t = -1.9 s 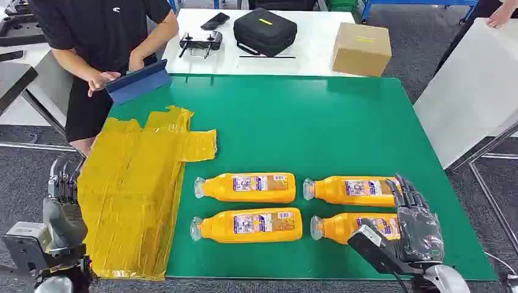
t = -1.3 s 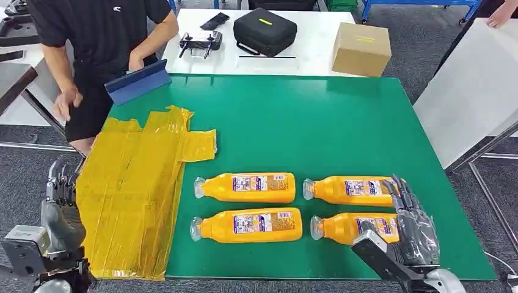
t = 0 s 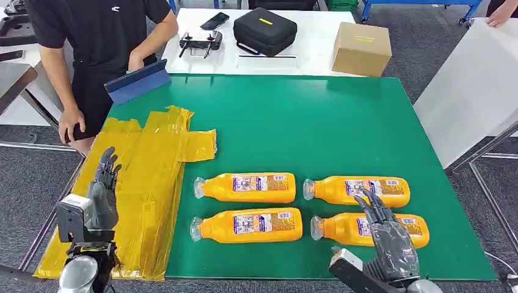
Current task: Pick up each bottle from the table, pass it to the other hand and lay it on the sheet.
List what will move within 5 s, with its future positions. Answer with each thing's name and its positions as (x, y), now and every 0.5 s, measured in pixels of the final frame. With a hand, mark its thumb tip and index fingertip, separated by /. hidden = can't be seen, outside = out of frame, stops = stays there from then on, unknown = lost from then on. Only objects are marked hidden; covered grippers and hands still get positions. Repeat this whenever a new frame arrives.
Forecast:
orange juice bottle: (372, 229) (372, 229) (372, 229) (372, 229) (372, 229) (372, 229) (372, 228) (370, 225) (368, 220) (361, 217) (325, 222)
left robot hand: (93, 184)/(111, 148) (84, 190)/(99, 154) (80, 192)/(95, 155) (80, 191)/(95, 155) (81, 186)/(97, 151) (82, 183)/(98, 148) (83, 181)/(99, 145) (84, 180)/(99, 144) (85, 178)/(100, 142) stops
right robot hand: (334, 249)/(356, 197) (359, 257)/(372, 204) (378, 255)/(383, 200) (395, 253)/(400, 201) (407, 256)/(414, 205) (404, 254)/(410, 206) (394, 251)/(401, 207) (390, 248)/(395, 208) (387, 244)/(392, 206) (379, 242)/(383, 205) (352, 241)/(343, 206)

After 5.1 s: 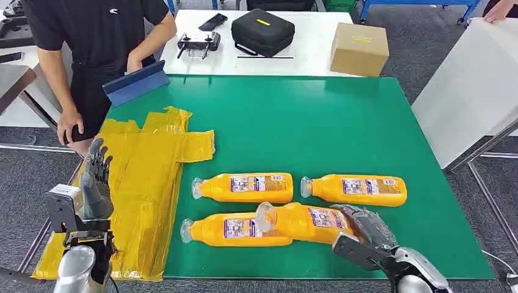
orange juice bottle: (314, 223) (312, 199) (313, 137) (281, 118) (253, 109) (216, 100) (187, 110) (174, 124) (170, 126) stops
left robot hand: (86, 174)/(100, 138) (87, 174)/(101, 138) (100, 166)/(116, 130) (114, 159)/(132, 123) (121, 151)/(138, 117) (127, 142)/(142, 109) (148, 137)/(146, 106) (171, 137)/(149, 102) (180, 136)/(150, 96) (180, 135)/(150, 96) (175, 132)/(160, 100)
right robot hand: (344, 240)/(332, 206) (346, 220)/(334, 180) (332, 164)/(337, 119) (294, 150)/(307, 109) (267, 143)/(279, 104) (235, 137)/(246, 99) (212, 148)/(220, 110) (203, 161)/(210, 123) (200, 163)/(206, 125) stops

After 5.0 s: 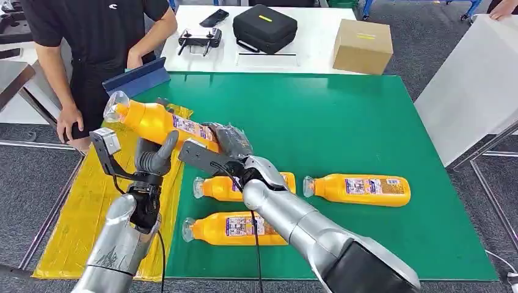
orange juice bottle: (166, 126) (168, 128) (170, 130) (172, 132) (170, 138) (150, 143) (102, 148) (92, 144) (104, 159) (121, 180) (125, 173)
left robot hand: (175, 132)/(160, 100) (176, 132)/(164, 102) (176, 131)/(167, 104) (177, 131)/(171, 107) (172, 134)/(167, 109) (154, 139)/(144, 115) (118, 145)/(91, 127) (99, 158)/(83, 123) (112, 176)/(110, 140) (134, 197)/(144, 163) (139, 195)/(138, 151)
right robot hand: (197, 161)/(203, 124) (197, 162)/(203, 125) (197, 163)/(203, 126) (197, 164)/(202, 127) (200, 154)/(208, 115) (222, 143)/(231, 103) (272, 132)/(279, 90) (288, 139)/(294, 94) (289, 142)/(294, 96) (288, 143)/(291, 97) (284, 139)/(287, 95)
human hand on the left: (83, 130)/(71, 141) (104, 111)/(100, 120) (125, 91)/(129, 100) (146, 71)/(158, 79) (109, 39)/(116, 44) (87, 45)/(87, 51) (85, 110)/(77, 120) (85, 125)/(74, 135) (85, 127)/(73, 137) stops

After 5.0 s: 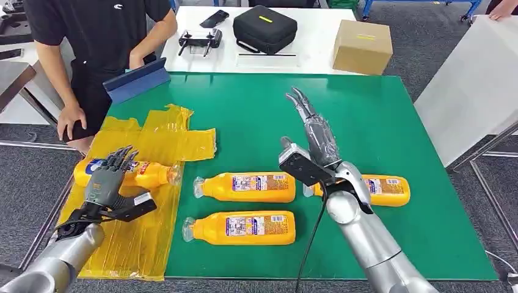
orange juice bottle: (125, 173) (132, 158) (139, 142) (138, 144) (138, 145) (138, 144) (139, 143) (137, 124) stops
left robot hand: (139, 195)/(138, 151) (144, 187)/(133, 149) (84, 154)/(70, 125) (67, 158)/(69, 125) (55, 169)/(62, 134) (47, 176)/(54, 141) (43, 176)/(49, 142) (42, 172)/(49, 138) (44, 168)/(50, 135) (45, 164)/(52, 131) (47, 161)/(54, 128)
right robot hand: (284, 139)/(287, 95) (283, 137)/(285, 94) (291, 142)/(295, 100) (302, 155)/(311, 114) (331, 170)/(346, 132) (357, 184)/(378, 145) (359, 186)/(381, 146) (359, 182)/(382, 148) (361, 185)/(382, 153) (364, 189)/(380, 157) (366, 193)/(378, 162)
human hand on the left: (85, 128)/(71, 139) (85, 128)/(71, 139) (85, 128)/(71, 139) (85, 128)/(71, 139) (85, 128)/(72, 139) (82, 126)/(70, 135) (111, 127)/(96, 143) (113, 111)/(103, 125) (103, 114)/(94, 126) (92, 123)/(82, 134) (90, 120)/(81, 131)

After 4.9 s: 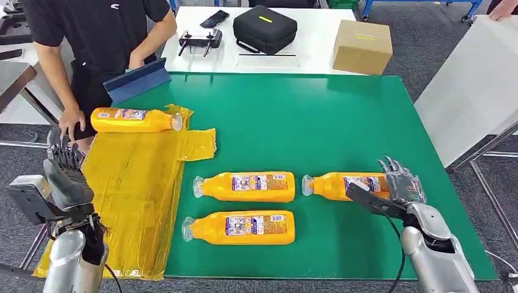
orange juice bottle: (356, 187) (356, 186) (355, 184) (356, 179) (348, 170) (334, 161) (319, 151) (302, 124) (270, 104) (218, 94) (184, 93)
left robot hand: (47, 161)/(54, 129) (47, 159)/(55, 127) (47, 159)/(55, 126) (44, 160)/(52, 128) (43, 161)/(50, 129) (43, 163)/(50, 131) (44, 164)/(50, 132) (58, 161)/(66, 128) (76, 154)/(85, 121) (98, 141)/(109, 109) (115, 134)/(127, 102)
right robot hand: (366, 193)/(379, 161) (366, 196)/(376, 166) (365, 195)/(373, 165) (365, 193)/(371, 166) (359, 188)/(363, 160) (347, 180)/(349, 149) (336, 172)/(336, 138) (323, 150)/(321, 110) (298, 132)/(296, 90) (253, 122)/(254, 80) (223, 121)/(222, 79)
human hand on the left: (83, 130)/(73, 141) (116, 83)/(113, 92) (129, 65)/(128, 72) (116, 71)/(113, 79) (104, 88)/(99, 96) (94, 110)/(87, 118) (85, 132)/(75, 141) stops

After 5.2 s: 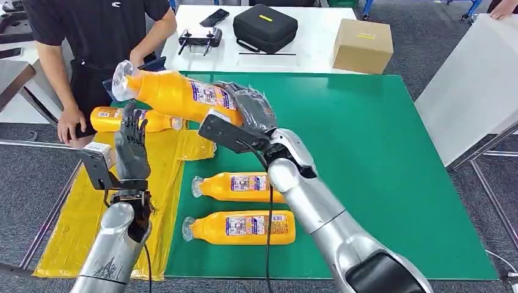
orange juice bottle: (181, 97) (185, 109) (183, 112) (185, 113) (186, 113) (187, 113) (188, 112) (187, 112) (182, 114) stops
left robot hand: (118, 134)/(131, 101) (126, 131)/(138, 101) (134, 125)/(144, 99) (175, 120)/(152, 96) (184, 121)/(160, 96) (193, 122)/(168, 96) (193, 119)/(172, 95) (194, 117)/(173, 95) (192, 115)/(174, 94) (192, 114)/(179, 93) (191, 116)/(189, 97)
right robot hand: (220, 126)/(215, 83) (219, 138)/(216, 96) (215, 139)/(215, 101) (215, 140)/(216, 104) (215, 140)/(217, 105) (215, 141)/(217, 105) (215, 141)/(218, 105) (214, 141)/(217, 106) (209, 143)/(213, 108) stops
human hand on the left: (84, 130)/(74, 140) (84, 130)/(74, 140) (84, 130)/(74, 140) (84, 130)/(74, 140) (94, 72)/(91, 83) (104, 14)/(107, 27) (106, 39)/(108, 46) (83, 97)/(80, 107) (89, 127)/(78, 138) stops

